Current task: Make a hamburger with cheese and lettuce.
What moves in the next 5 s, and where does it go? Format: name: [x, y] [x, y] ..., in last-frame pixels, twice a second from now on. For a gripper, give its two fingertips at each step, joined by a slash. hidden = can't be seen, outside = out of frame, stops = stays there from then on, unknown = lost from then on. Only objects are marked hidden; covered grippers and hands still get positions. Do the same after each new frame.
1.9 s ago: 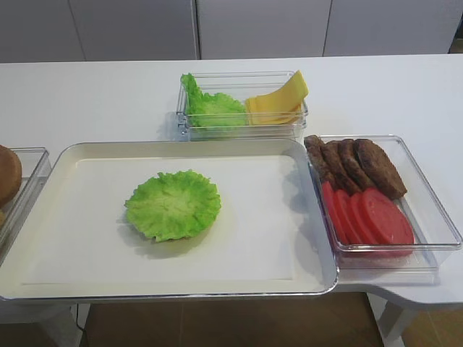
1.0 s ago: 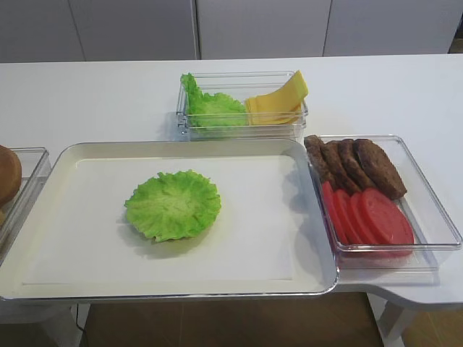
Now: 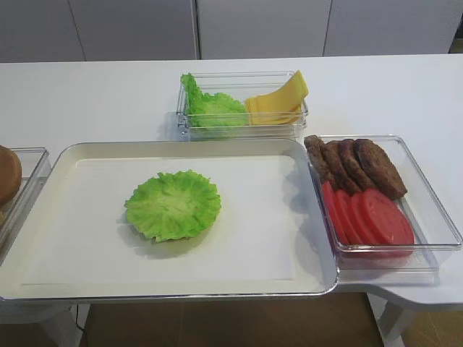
robot's right gripper: outside outside outside [414, 108]/[443, 115] [331, 157]/[356, 158] [317, 187]/[342, 182] [321, 193]/[342, 188] [318, 196]/[337, 192] [319, 196]/[338, 192] [323, 198]/[334, 196] [325, 196]/[330, 194]

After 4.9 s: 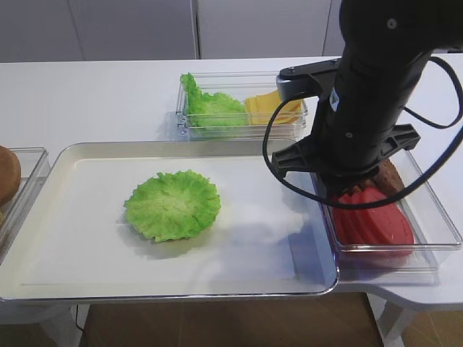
red tomato slice: [340, 215] [339, 209] [341, 174] [340, 147] [310, 139] [243, 148] [203, 159] [194, 166] [192, 170] stops
robot's right gripper: [325, 196]/[330, 194] [328, 186]/[333, 184] [338, 162]/[343, 161] [334, 104]/[339, 103] [308, 105]/[313, 104] [219, 117]/[223, 115] [188, 142]/[192, 139] [177, 144]/[180, 141] [174, 152]/[177, 149] [178, 151]/[181, 148] [167, 154]/[170, 151]

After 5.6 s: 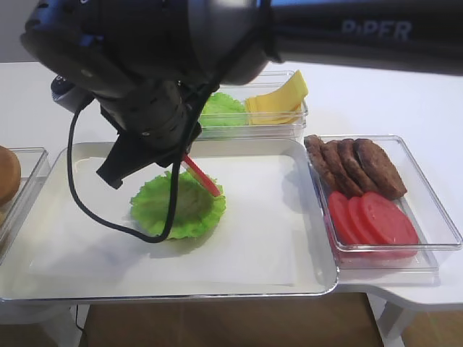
red tomato slice: [198, 174] [195, 176] [193, 177] [194, 179] [191, 181] [187, 184] [187, 186] [186, 188] [186, 189] [183, 196] [179, 204]
robot's right gripper: [177, 154]/[180, 151] [172, 153]/[176, 150] [172, 156]/[175, 153] [173, 161]/[177, 158] [168, 167]/[182, 152] [163, 172]/[186, 147] [167, 175]/[191, 148] [163, 180]/[195, 143] [160, 183]/[197, 141] [144, 194]/[185, 154] [144, 195]/[184, 158]

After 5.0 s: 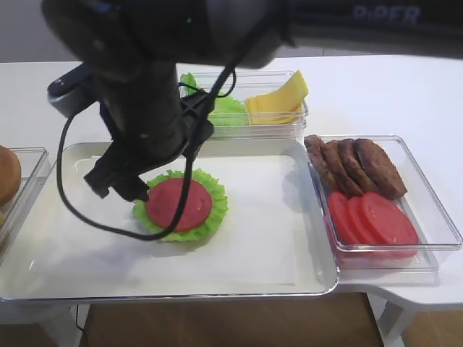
robot's right gripper: [147, 192]/[187, 158] [234, 128]/[274, 116] [322, 91]/[363, 87] [415, 118]/outside outside outside outside stops

